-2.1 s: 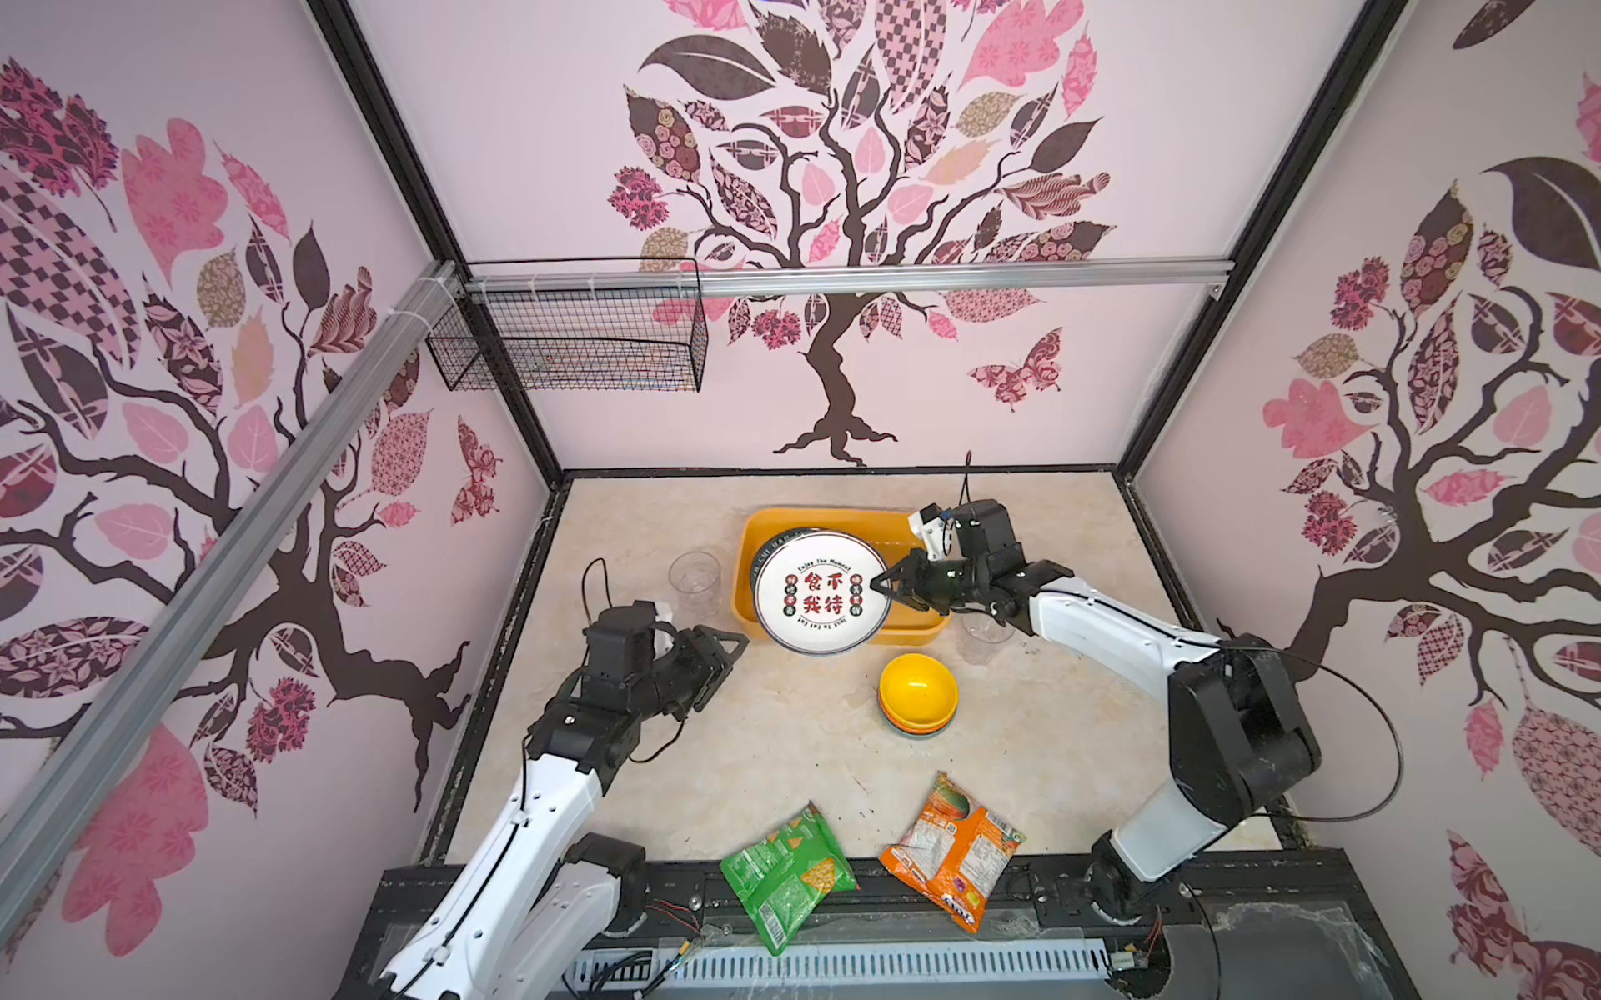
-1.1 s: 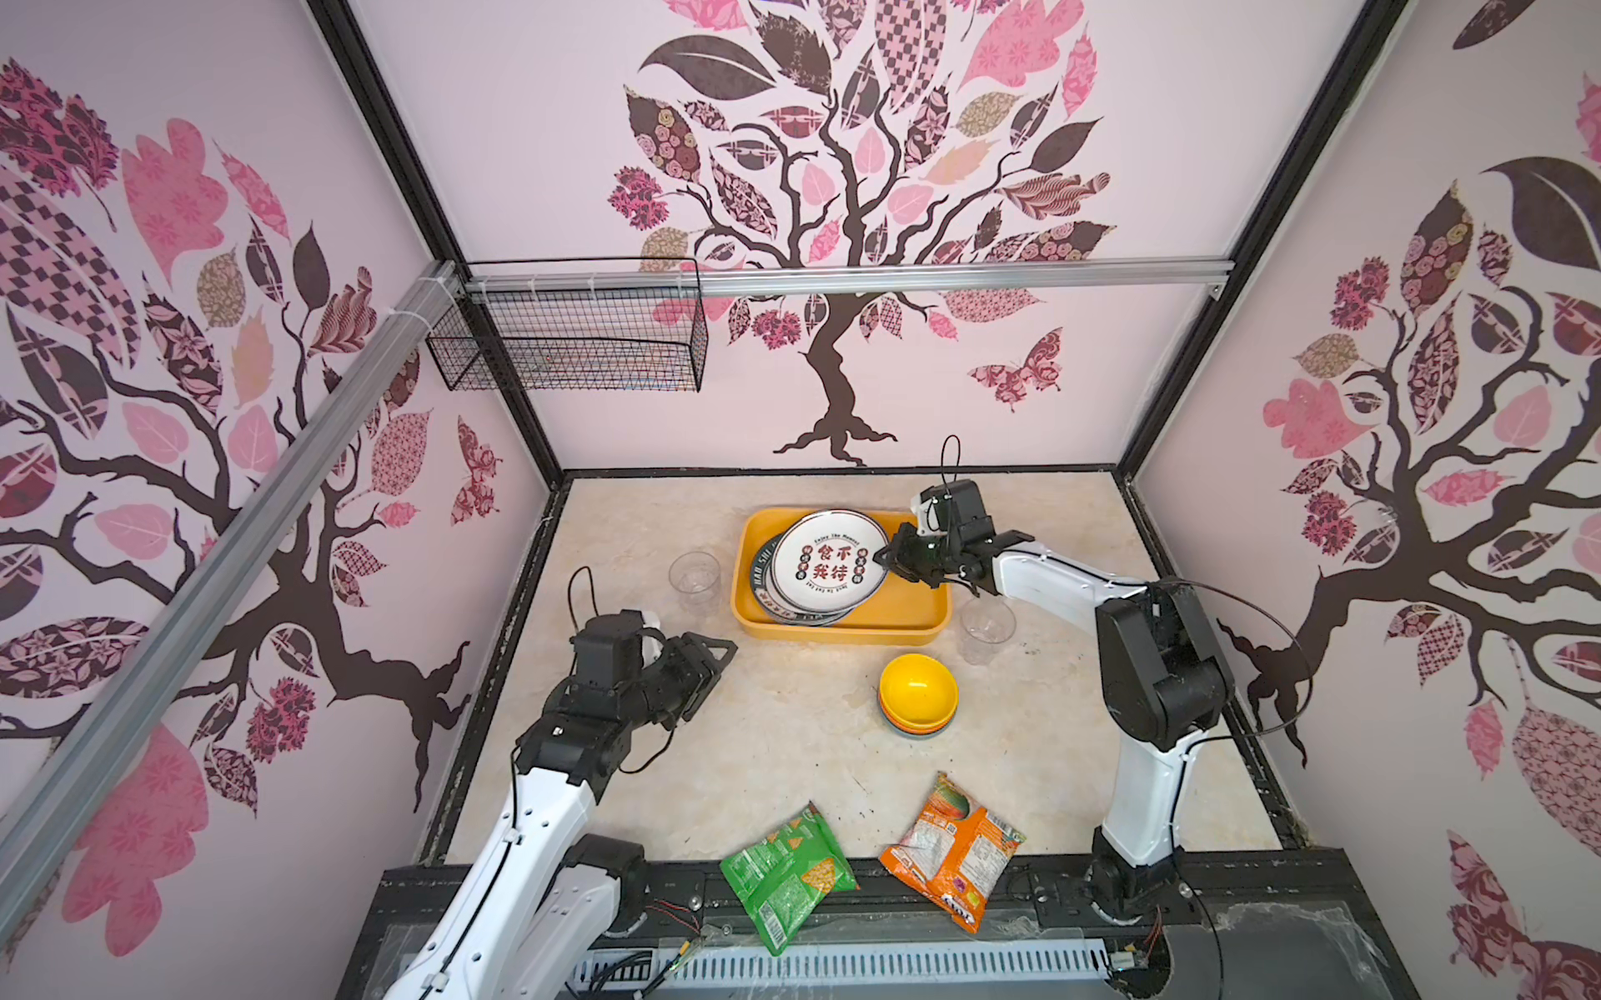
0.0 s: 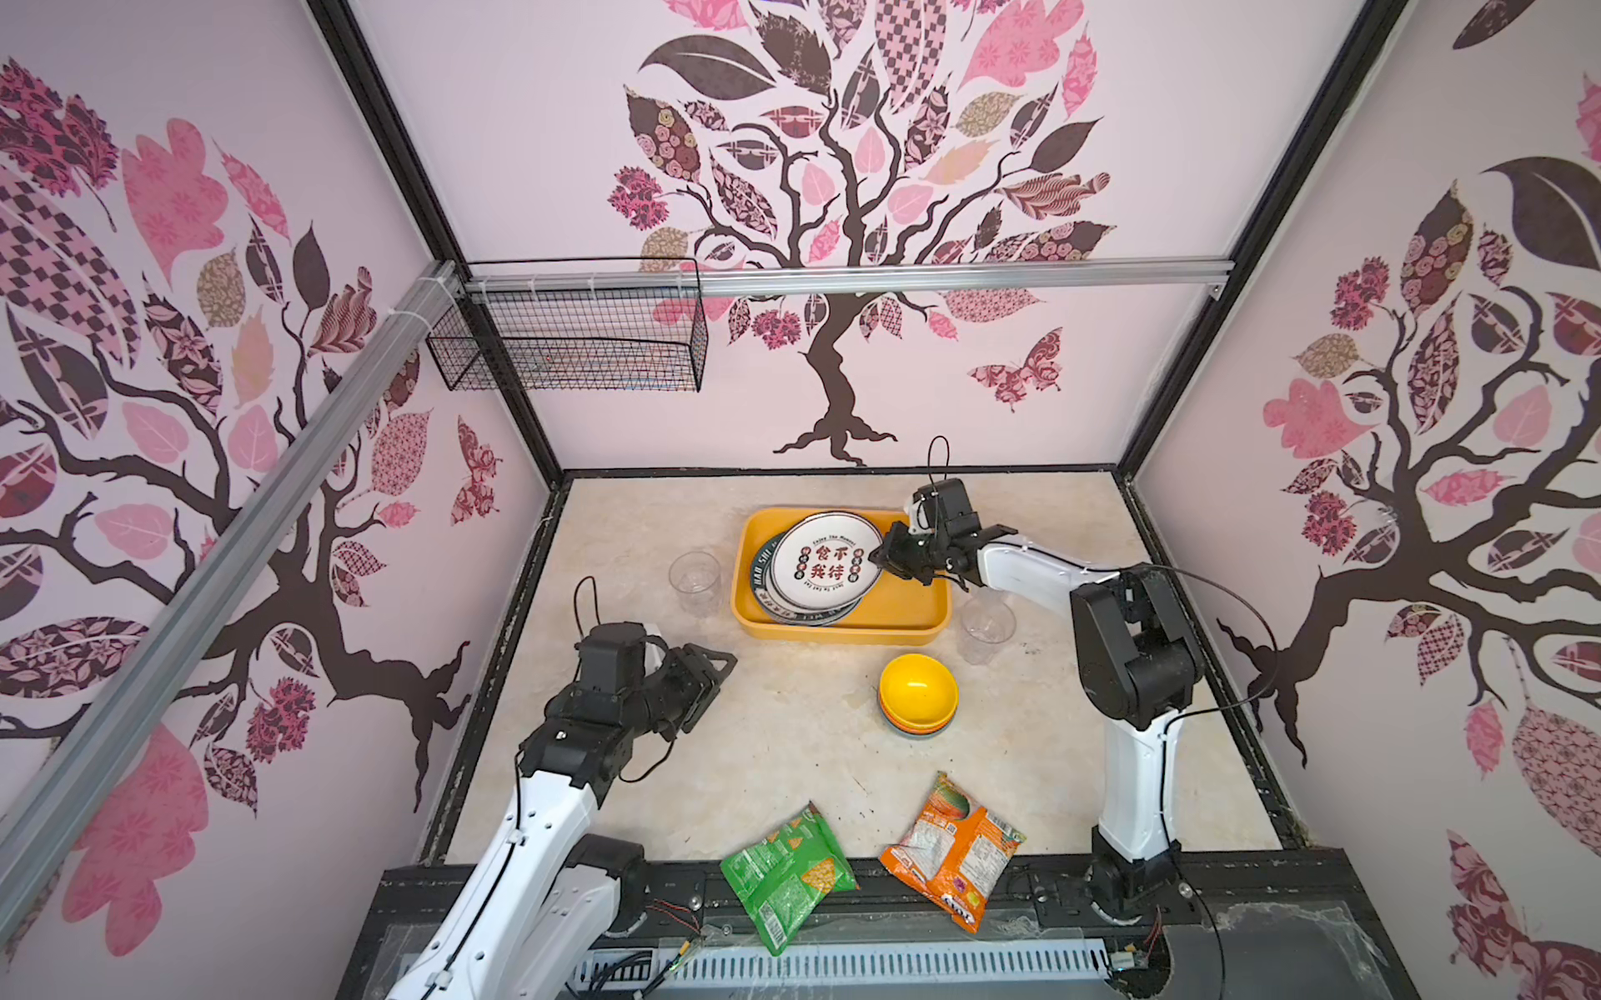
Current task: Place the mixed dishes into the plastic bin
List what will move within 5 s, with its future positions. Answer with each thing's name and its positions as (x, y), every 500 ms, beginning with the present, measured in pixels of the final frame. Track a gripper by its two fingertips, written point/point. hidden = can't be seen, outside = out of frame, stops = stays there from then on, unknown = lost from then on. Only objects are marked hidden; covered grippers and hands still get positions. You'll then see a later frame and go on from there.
robot's left gripper: (718, 687)/(735, 660) (718, 688)/(734, 662) (717, 692)/(734, 665) (717, 693)/(734, 666) (717, 696)/(734, 669) (716, 698)/(733, 671) (720, 695)/(743, 668) (753, 678)/(781, 659) (778, 678)/(810, 667) (786, 687)/(819, 678) (786, 686)/(819, 678)
robot's right gripper: (871, 556)/(873, 558) (867, 557)/(869, 558) (863, 561)/(865, 562) (857, 560)/(866, 566) (859, 565)/(870, 569) (862, 568)/(876, 573) (875, 565)/(895, 569) (913, 601)/(935, 604) (955, 655)/(980, 658) (953, 679)/(976, 681) (946, 685)/(961, 686)

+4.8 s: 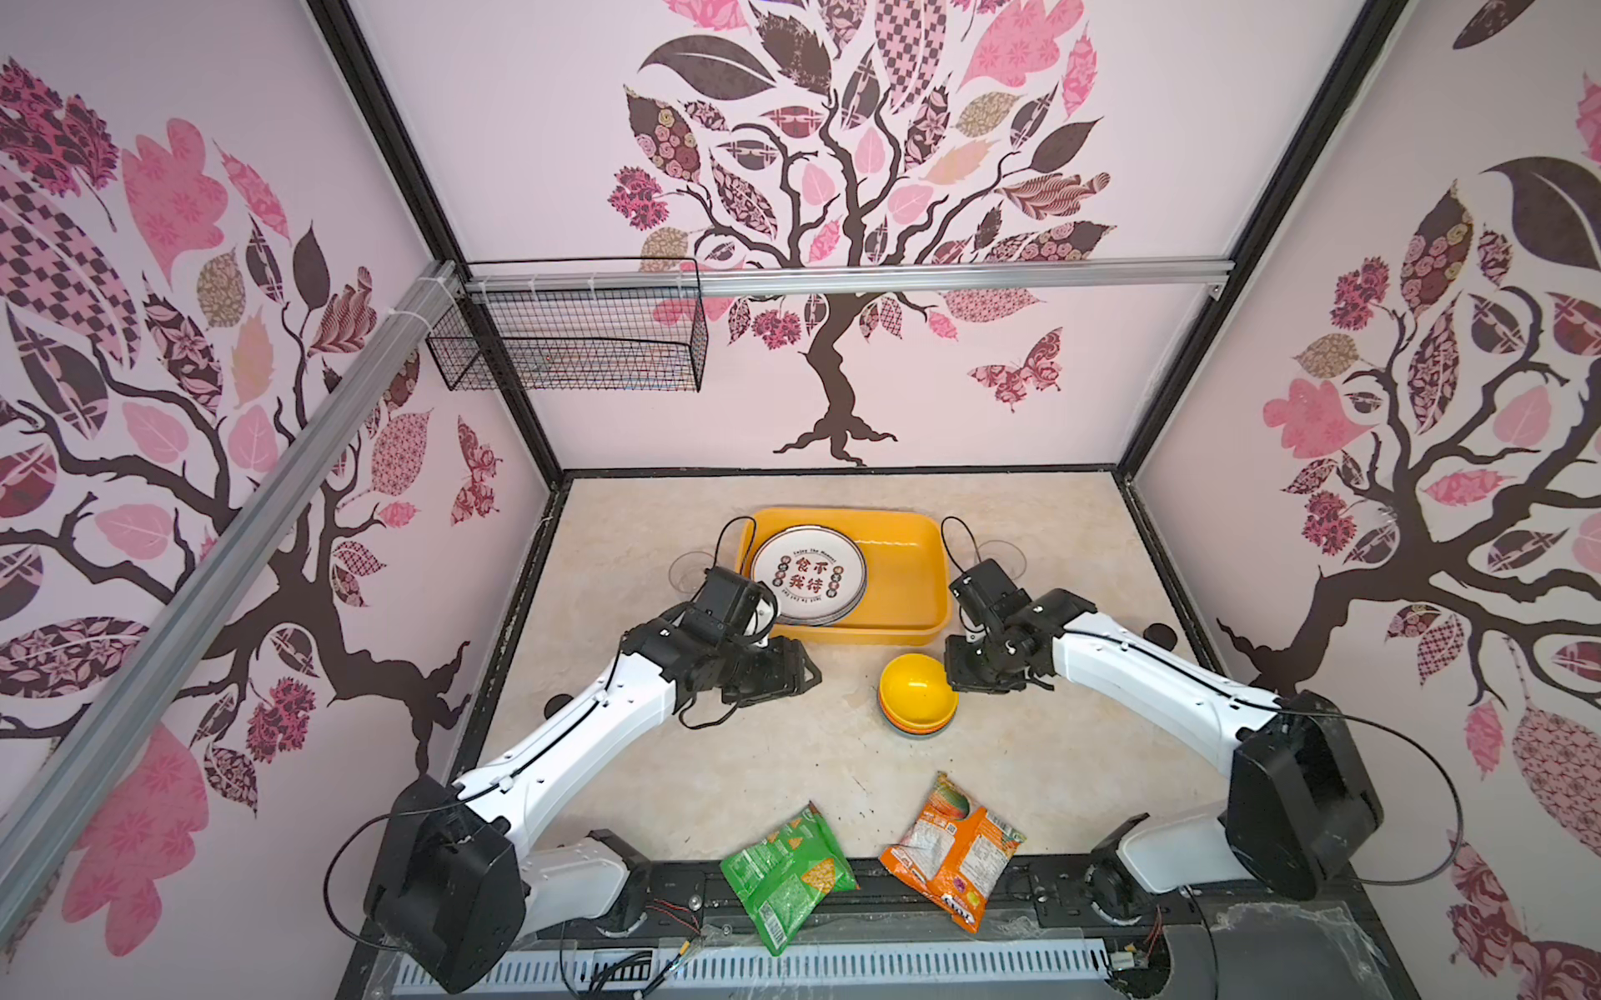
yellow bowl: (918, 690) (918, 690) (916, 686) (918, 683) (914, 658) (895, 614) (898, 569) (898, 550) stops
robot's left gripper: (786, 686)/(819, 678) (788, 684)/(820, 676) (788, 684)/(820, 675) (787, 683)/(819, 673) (783, 679)/(816, 670) (762, 665)/(795, 652) stops
robot's right gripper: (947, 680)/(966, 682) (946, 685)/(957, 686) (948, 687)/(951, 688) (951, 685)/(954, 685) (948, 660)/(951, 660) (930, 610)/(933, 610) (927, 566)/(930, 566) stops

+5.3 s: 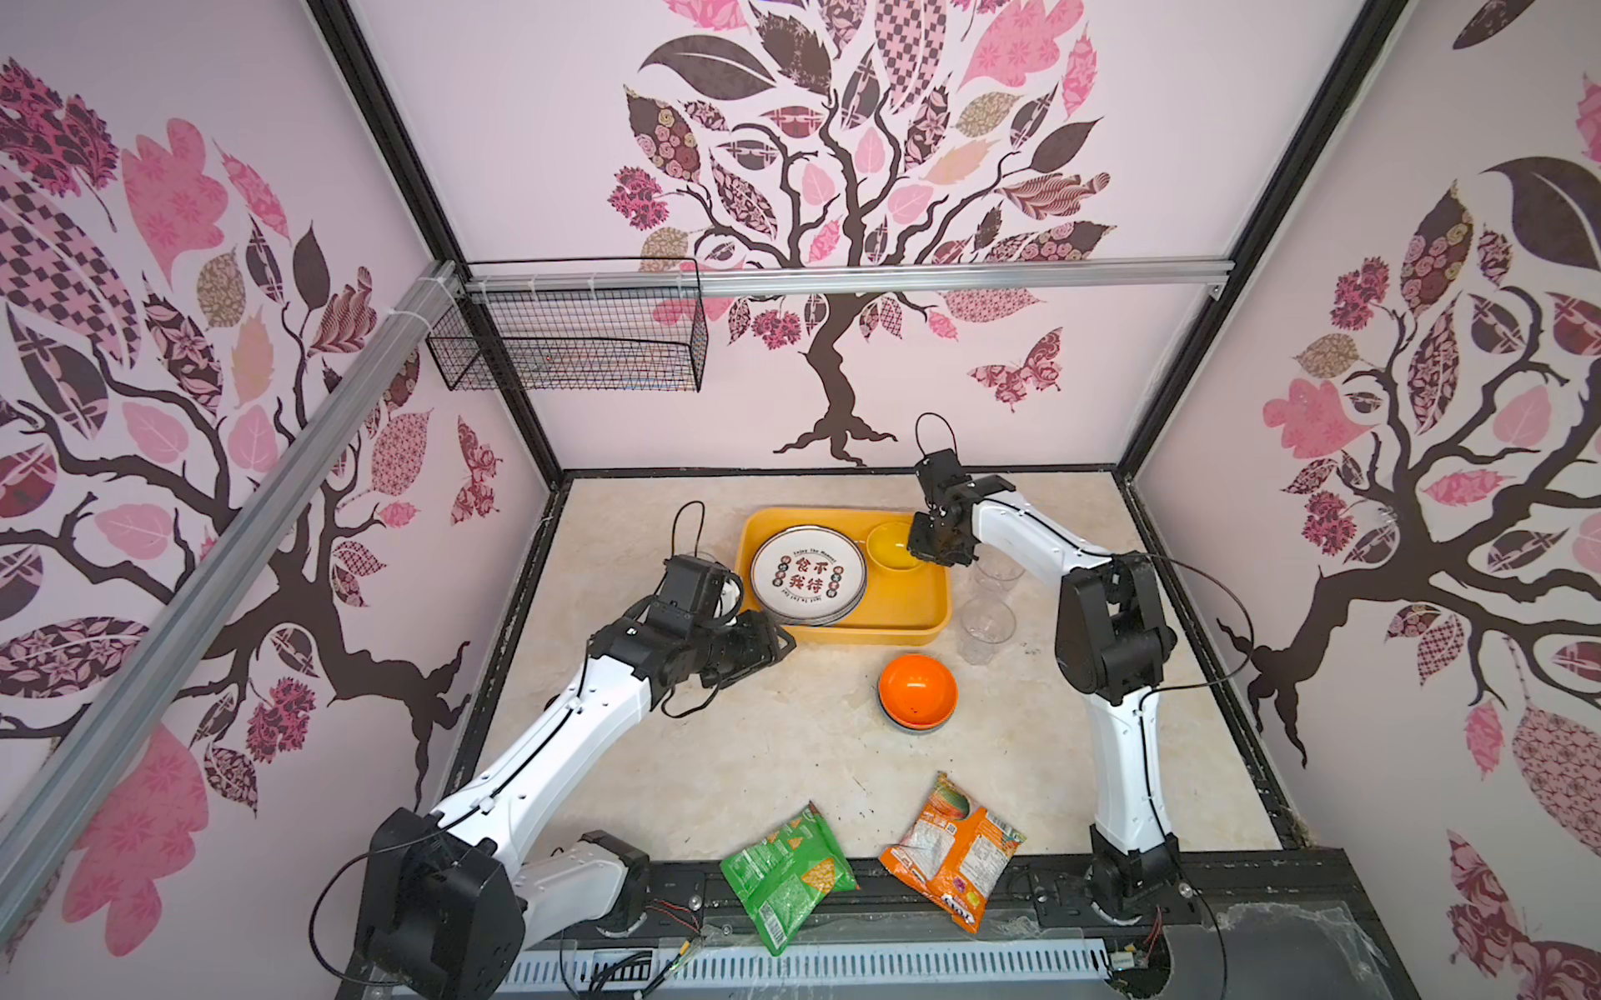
robot's left gripper: (762, 659)/(793, 644) (762, 662)/(792, 646) (762, 668)/(793, 653) (779, 682)/(810, 672) (801, 699)/(833, 692) (807, 700)/(839, 696) (806, 699)/(838, 694) stops
robot's right gripper: (925, 553)/(933, 555) (923, 549)/(937, 553) (928, 556)/(945, 560) (953, 607)/(971, 610) (966, 666)/(987, 669) (953, 682)/(974, 685) (948, 699)/(963, 701) (948, 700)/(956, 700) (953, 700)/(955, 701) (955, 693)/(957, 693) (951, 672)/(953, 672)

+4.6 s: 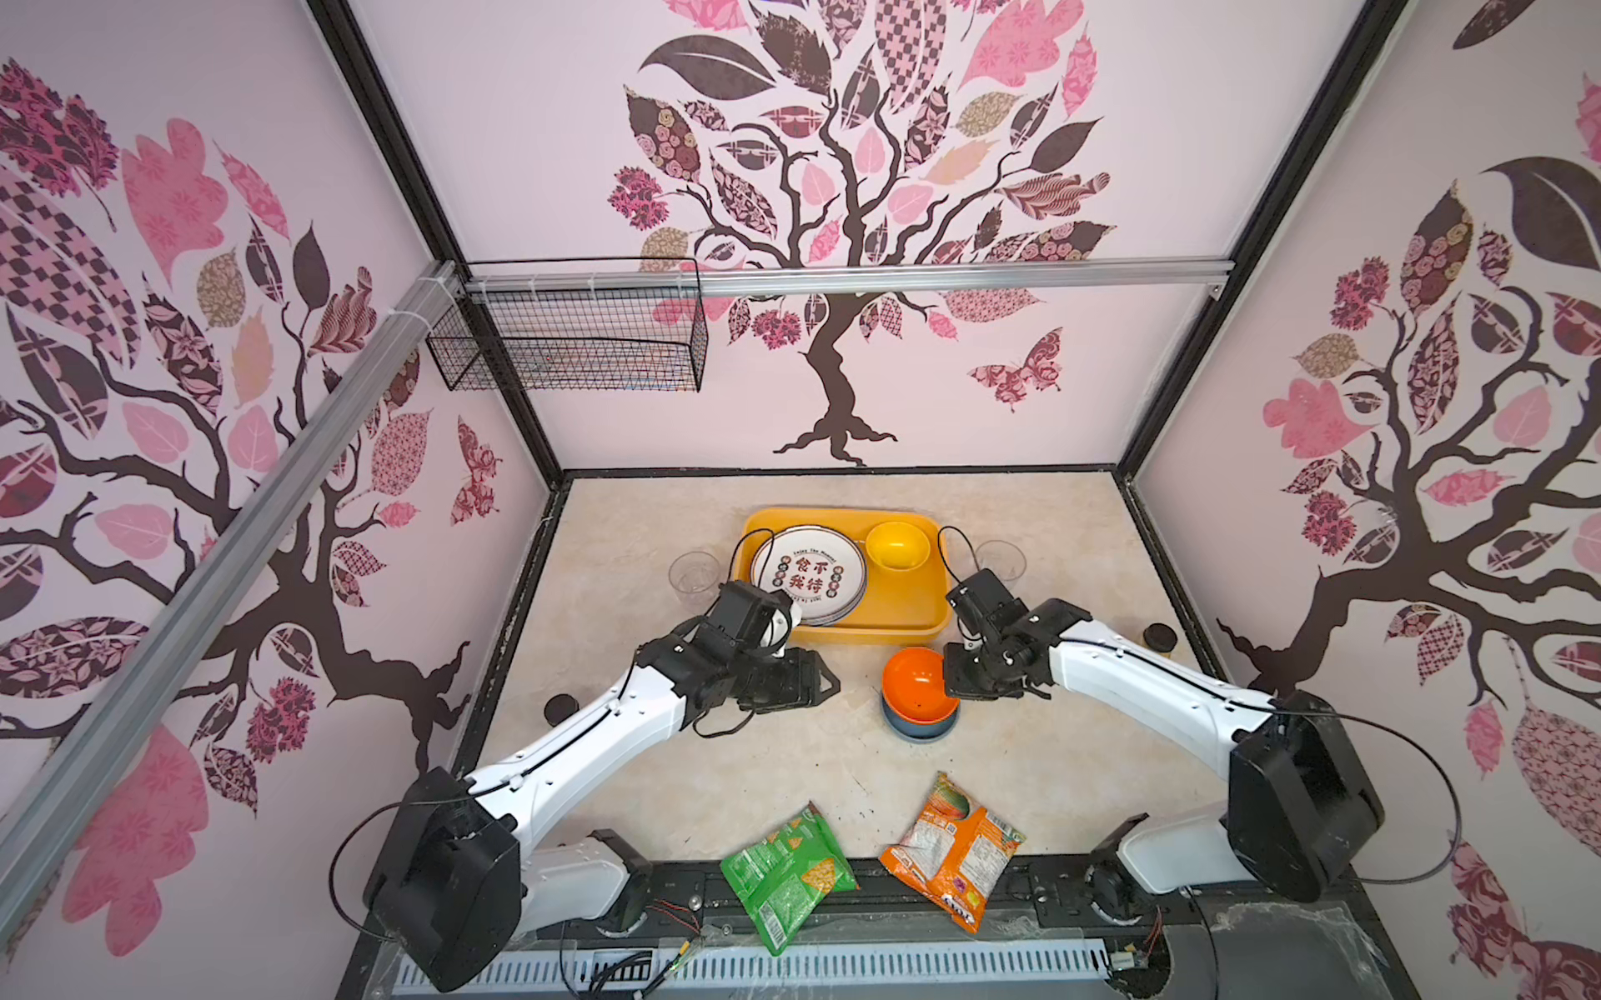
orange bowl: (921, 682) (915, 660) (903, 625) (895, 581) (897, 550) stops
robot's left gripper: (807, 693)/(838, 687) (800, 686)/(832, 679) (767, 662)/(799, 651) (760, 664)/(792, 652) stops
robot's right gripper: (954, 687)/(956, 687) (948, 663)/(950, 663) (934, 628)/(937, 628) (925, 585)/(927, 585) (933, 555)/(935, 556) (928, 530)/(930, 531) (928, 534)/(930, 534) stops

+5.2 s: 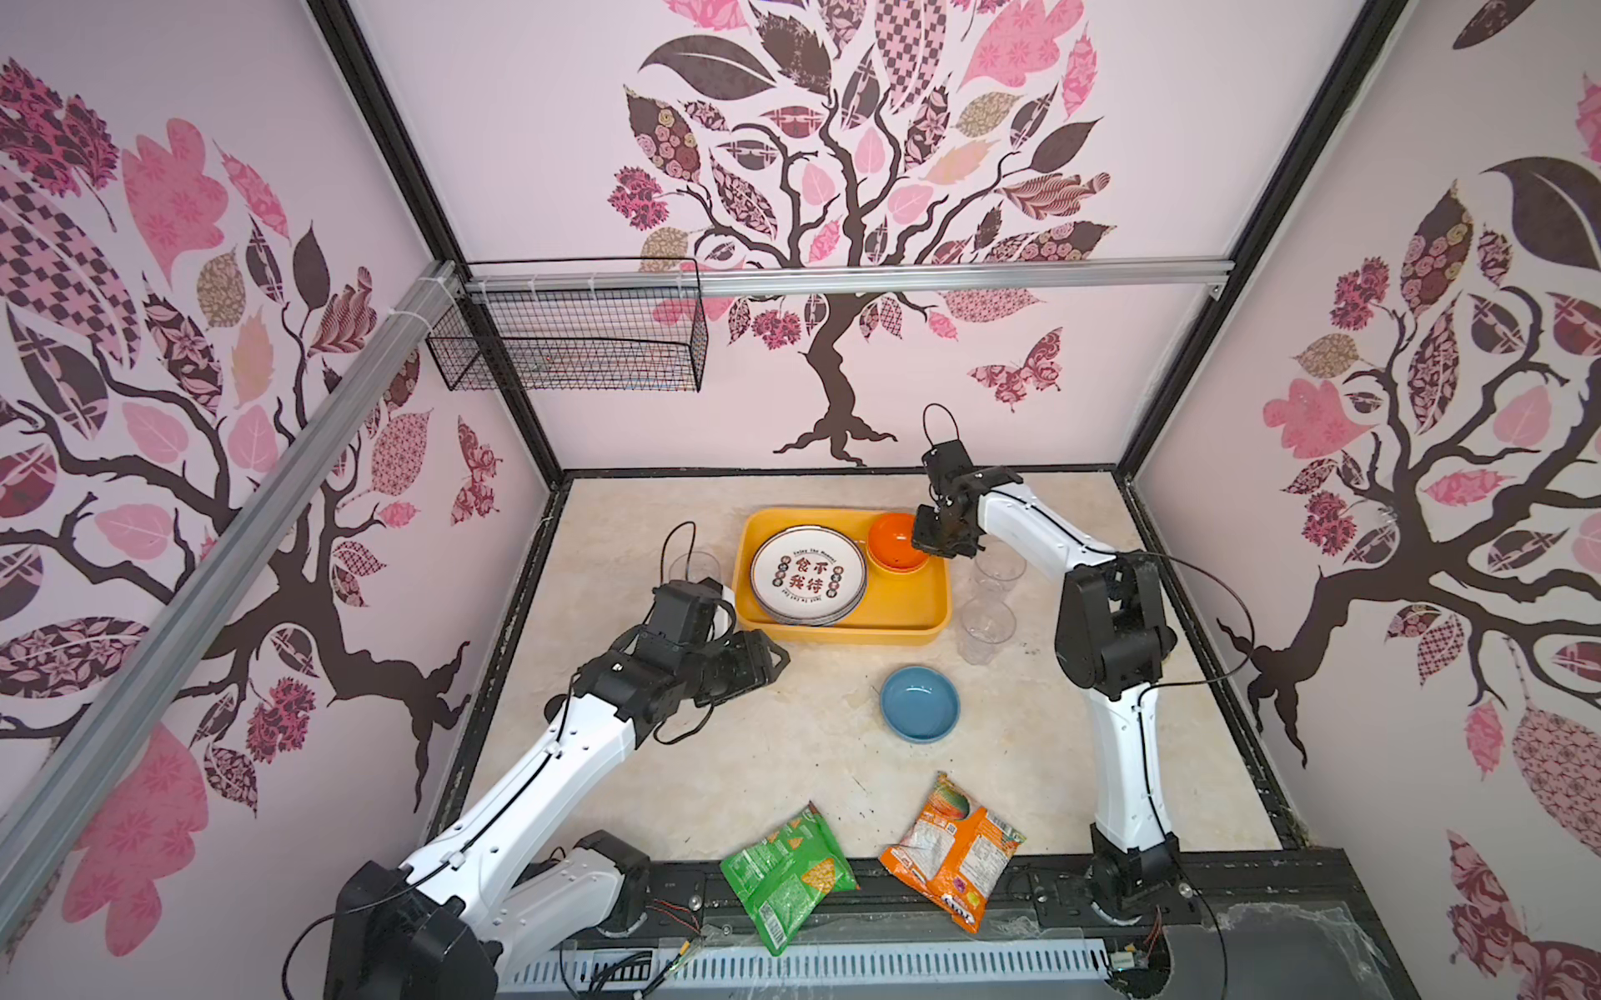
blue bowl: (918, 702) (918, 702) (918, 702) (918, 702) (918, 702) (918, 702) (918, 702) (918, 702) (918, 697) (915, 678) (903, 633)
robot's left gripper: (756, 672)/(787, 658) (756, 673)/(787, 660) (769, 671)/(799, 658) (782, 679)/(811, 668) (810, 691)/(840, 685) (807, 690)/(839, 684) (806, 689)/(837, 683) (806, 688)/(837, 682) (804, 685)/(836, 679) (782, 673)/(813, 663) (759, 667)/(790, 654)
robot's right gripper: (929, 548)/(932, 549) (922, 547)/(937, 552) (934, 543)/(954, 549) (957, 600)/(981, 607) (971, 672)/(994, 679) (949, 698)/(972, 702) (946, 705)/(965, 709) (944, 705)/(955, 708) (946, 703)/(950, 704) (946, 688)/(950, 689) (933, 635)/(936, 635)

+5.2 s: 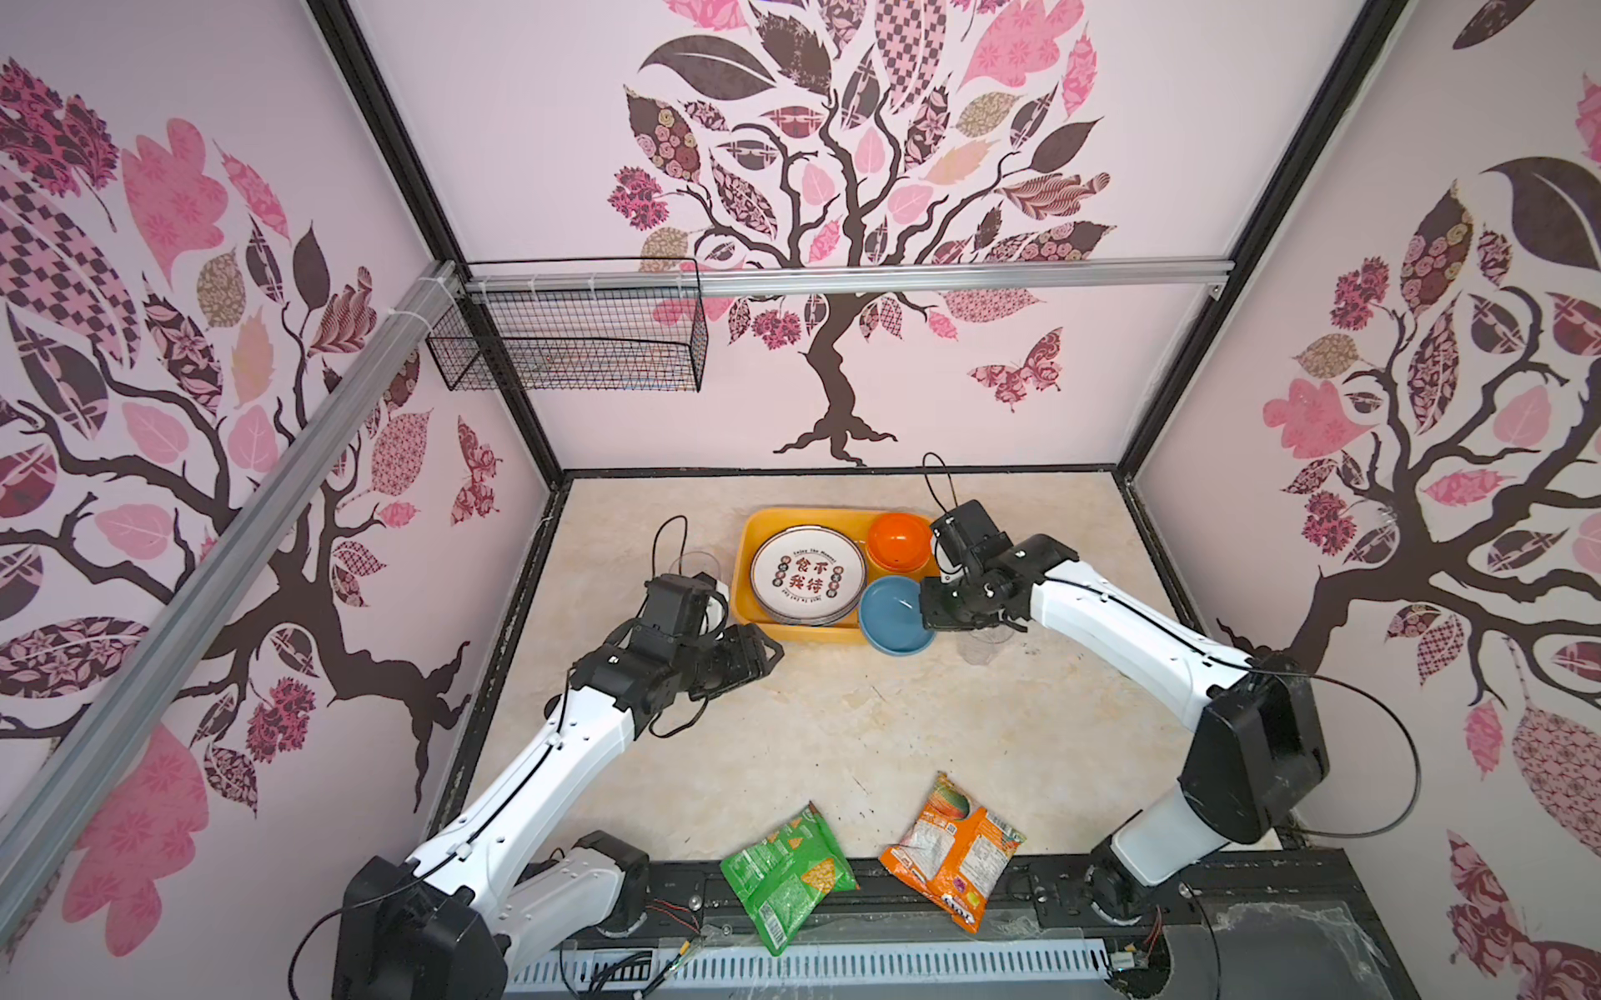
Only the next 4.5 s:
blue bowl: (898, 615) (903, 560) (902, 541) stops
robot's left gripper: (750, 666)/(782, 652) (748, 660)/(780, 646) (742, 649)/(775, 634) (742, 649)/(774, 634) (742, 650)/(774, 634) (741, 654)/(773, 638) (741, 657)/(772, 641) (748, 658)/(779, 642) (764, 664)/(793, 649) (800, 665)/(831, 656)
robot's right gripper: (930, 616)/(933, 616) (935, 561)/(938, 562) (930, 549)/(933, 550) (929, 539)/(932, 539) (928, 540)/(931, 541) (928, 539)/(931, 539) (923, 534)/(936, 537) (930, 542)/(949, 545) (955, 569)/(981, 574) (994, 605)/(1022, 615)

